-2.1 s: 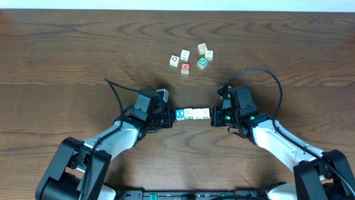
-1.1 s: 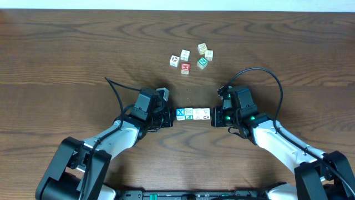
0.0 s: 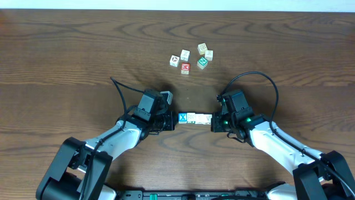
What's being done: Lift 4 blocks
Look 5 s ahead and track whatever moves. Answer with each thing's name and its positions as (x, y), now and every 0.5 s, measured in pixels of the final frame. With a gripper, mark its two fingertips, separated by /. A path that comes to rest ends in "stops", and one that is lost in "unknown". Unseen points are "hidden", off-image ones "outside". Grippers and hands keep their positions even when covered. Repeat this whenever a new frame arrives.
robot's right gripper: (212, 121)/(212, 121) (211, 119)/(211, 119) (210, 119)/(210, 119) (212, 120)/(212, 120) (215, 122)/(215, 122) (213, 119)/(213, 119) (215, 126)/(215, 126) (218, 126)/(218, 126) (222, 123)/(222, 123) (215, 119)/(215, 119) (213, 121)/(213, 121)

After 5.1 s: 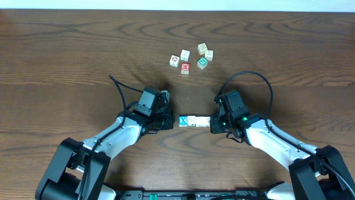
robot's right gripper: (213, 122)/(213, 122) (212, 121)/(212, 121) (212, 120)/(212, 120) (212, 120)/(212, 120) (213, 120)/(213, 120) (212, 121)/(212, 121) (210, 120)/(210, 120) (210, 119)/(210, 119) (210, 115)/(210, 115) (210, 114)/(210, 114) (211, 117)/(211, 117)

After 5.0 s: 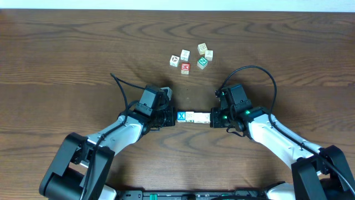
blue X letter block: (181, 117) (183, 115) (183, 115) (182, 115) (182, 114) (182, 112) (183, 111) (184, 108) (185, 105) (184, 104) (184, 102)
white block with green letter: (190, 117) (191, 115) (191, 114) (190, 114) (190, 112) (191, 111) (192, 109) (193, 107) (193, 105) (192, 103) (193, 101)
white picture block: (198, 118) (200, 116) (199, 115) (198, 113) (199, 112) (199, 111) (200, 110) (201, 108) (202, 106) (201, 103) (201, 102)
white block with dark drawing: (206, 118) (208, 117) (207, 114) (207, 112) (207, 111) (208, 110) (209, 110) (210, 108) (210, 106) (209, 102) (210, 101)
robot's left gripper: (178, 115)/(178, 115) (179, 112)/(180, 112) (178, 113)/(179, 113) (178, 113)/(179, 113) (178, 112)/(179, 112) (180, 108)/(180, 108) (179, 109)/(180, 109) (180, 105)/(181, 105) (181, 103)/(181, 103) (180, 102)/(181, 102) (180, 98)/(181, 98)
robot's right gripper: (211, 117)/(211, 117) (212, 117)/(212, 117) (211, 114)/(211, 114) (211, 111)/(211, 111) (211, 110)/(211, 110) (213, 111)/(213, 111) (213, 109)/(213, 109) (214, 107)/(214, 107) (214, 105)/(214, 105) (214, 101)/(214, 101) (214, 100)/(214, 100)

